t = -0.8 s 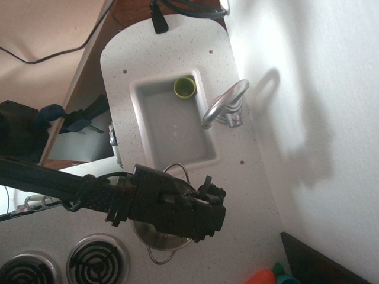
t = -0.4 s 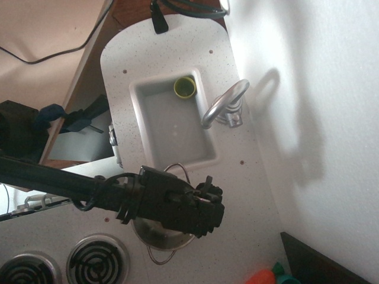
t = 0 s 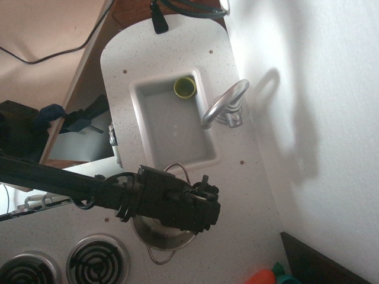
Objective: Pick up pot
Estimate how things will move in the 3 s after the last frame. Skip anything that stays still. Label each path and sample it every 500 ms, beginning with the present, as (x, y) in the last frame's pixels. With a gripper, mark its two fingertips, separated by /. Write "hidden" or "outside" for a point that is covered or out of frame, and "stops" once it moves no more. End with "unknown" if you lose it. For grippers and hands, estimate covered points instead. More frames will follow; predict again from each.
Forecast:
steel pot: (166, 215) (165, 215) (165, 215) (159, 217) (156, 217) (159, 217) (169, 218)
black robot gripper: (203, 204)/(176, 198) (198, 204)/(185, 201) (195, 204)/(190, 202) (193, 213)/(189, 212) (193, 219)/(188, 217) (200, 220)/(183, 216) (213, 221)/(179, 214)

